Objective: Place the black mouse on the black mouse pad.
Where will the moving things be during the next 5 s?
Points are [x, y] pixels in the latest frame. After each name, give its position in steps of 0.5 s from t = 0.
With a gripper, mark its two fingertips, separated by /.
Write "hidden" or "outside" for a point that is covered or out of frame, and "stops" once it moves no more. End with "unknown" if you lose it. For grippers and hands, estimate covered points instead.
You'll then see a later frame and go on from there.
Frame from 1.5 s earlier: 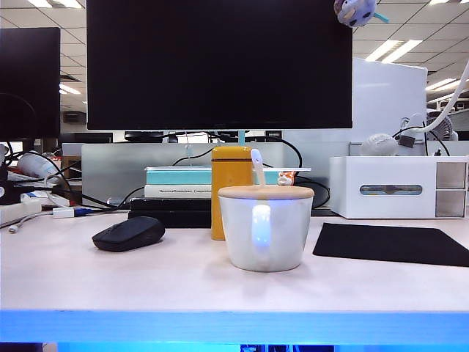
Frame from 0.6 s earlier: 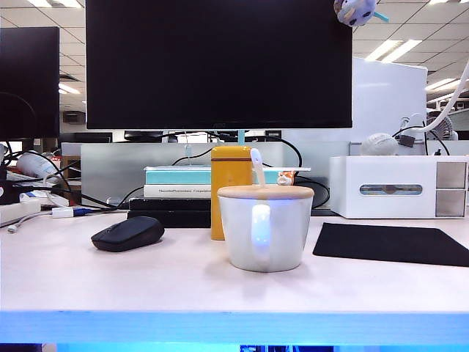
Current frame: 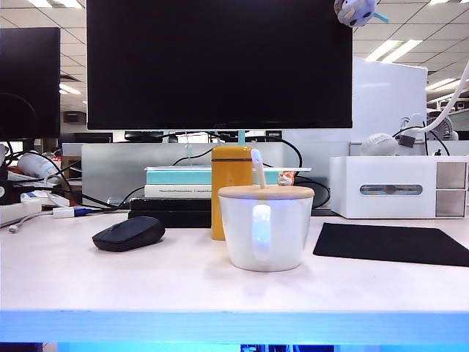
black computer mouse: [128, 234] [128, 234] [128, 234] [128, 234] [132, 235] [137, 235] [137, 235] [139, 235] [141, 220] [157, 122] [199, 26]
robot's left gripper: outside [101, 58]/[101, 58] [137, 130]/[137, 130] [118, 191]/[160, 193] [130, 209]/[170, 212] [127, 243]/[167, 248] [128, 243]/[167, 248] [134, 242]/[164, 245] [136, 234]/[165, 236] [139, 130]/[167, 127] [191, 29]/[219, 19]

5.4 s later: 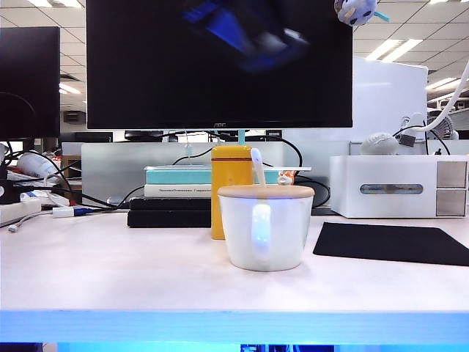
black computer mouse: [274, 52] [340, 114] [363, 149] [391, 142] [383, 191] [381, 227] [377, 227] stops
robot's left gripper: [262, 56]/[295, 43] [336, 112]/[376, 103] [364, 154]/[403, 149] [393, 147]/[432, 141] [384, 214]/[425, 215] [376, 222]/[435, 224] [373, 181]/[423, 179] outside outside outside outside

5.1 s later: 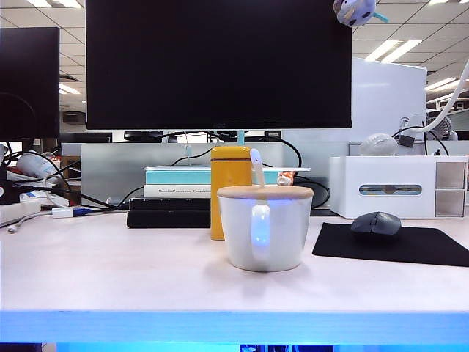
robot's left gripper: outside [23, 67]/[23, 67] [27, 184]/[27, 184] [25, 214]/[26, 214] [23, 219]/[23, 219] [10, 195]/[10, 195] outside outside stops

